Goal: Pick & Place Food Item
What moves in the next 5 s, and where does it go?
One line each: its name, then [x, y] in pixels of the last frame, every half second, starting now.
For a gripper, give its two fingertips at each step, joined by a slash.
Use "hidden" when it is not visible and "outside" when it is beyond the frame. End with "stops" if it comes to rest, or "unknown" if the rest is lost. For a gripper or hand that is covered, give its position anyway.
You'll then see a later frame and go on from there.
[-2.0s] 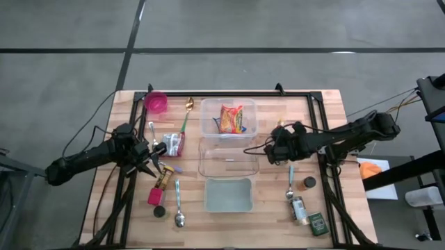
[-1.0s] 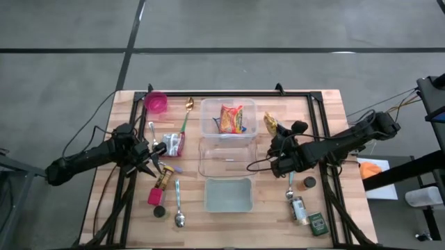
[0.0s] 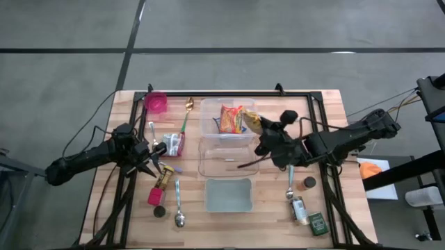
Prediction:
yellow snack packet: [253, 122] [231, 119] [229, 124] [233, 125] [237, 125] stops
robot's right gripper: [260, 117]/[260, 117] [238, 114]/[238, 114] [235, 120]/[235, 120] [239, 125]/[239, 125] [238, 126]/[240, 120] [236, 126]/[239, 117] [250, 131]/[253, 122] [267, 133]/[269, 124] [271, 133]/[273, 124] stops

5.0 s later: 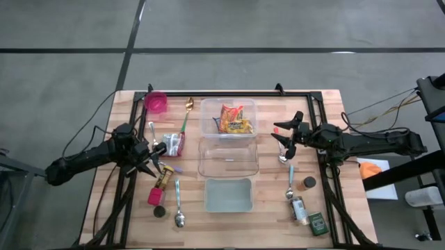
robot's left gripper: [161, 174]/[156, 178] [161, 174]/[156, 178] [161, 174]/[157, 177] [172, 157]/[169, 161] [171, 145]/[171, 147] [172, 143]/[173, 144] [171, 143]/[174, 142] [174, 153]/[179, 151] [173, 152]/[184, 146] [176, 158]/[185, 151] [174, 156]/[183, 150]

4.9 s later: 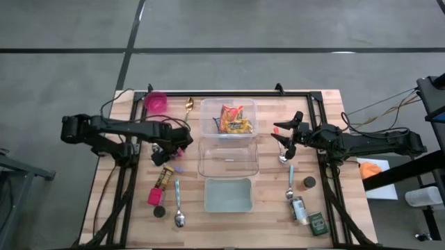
maroon and silver snack packet: [171, 144] [171, 144] [171, 144] [172, 144] [174, 135] [174, 111] [195, 95] [211, 106] [214, 113] stops
robot's left gripper: [175, 158]/[183, 152] [174, 156]/[183, 150] [178, 154]/[182, 151] [181, 150]/[181, 150] [187, 136]/[187, 136] [187, 115]/[187, 115] [200, 104]/[200, 104] [214, 114]/[214, 114] [215, 118]/[215, 118] [213, 117]/[217, 120] [211, 113]/[220, 119]

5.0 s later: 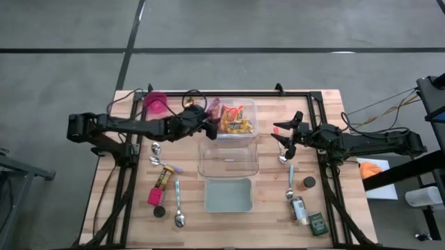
robot's left gripper: [211, 113]/[220, 119] [211, 111]/[219, 119] [212, 115]/[219, 124] [213, 125]/[219, 137] [205, 130]/[210, 143] [190, 135]/[195, 147] [188, 135]/[191, 147] [187, 136]/[191, 146] [182, 138]/[187, 146] [176, 149]/[183, 153] [170, 164]/[178, 167]

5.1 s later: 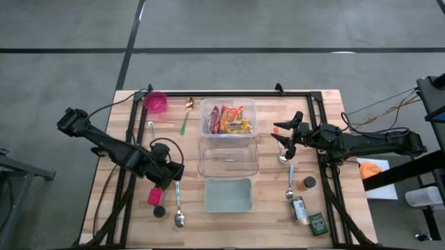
spice jar with yellow lid: [164, 178] [164, 178] [164, 178] [164, 178] [164, 178] [165, 178] [166, 178] [172, 168] [186, 157] [206, 150] [217, 151]
robot's left gripper: [168, 165]/[176, 168] [163, 166]/[177, 171] [159, 169]/[173, 176] [161, 169]/[173, 176] [163, 170]/[174, 177] [166, 172]/[172, 176] [167, 173]/[173, 176] [172, 165]/[178, 169] [190, 148]/[194, 154] [206, 141]/[210, 149] [220, 144]/[222, 153]

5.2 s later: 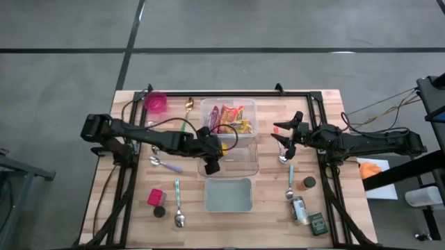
robot's left gripper: [220, 146]/[222, 154] [217, 147]/[219, 156] [217, 147]/[220, 156] [217, 146]/[220, 157] [216, 145]/[220, 160] [218, 144]/[222, 160] [211, 145]/[214, 162] [189, 151]/[194, 167] [174, 163]/[183, 175] [145, 184]/[161, 188] [144, 189]/[161, 191]

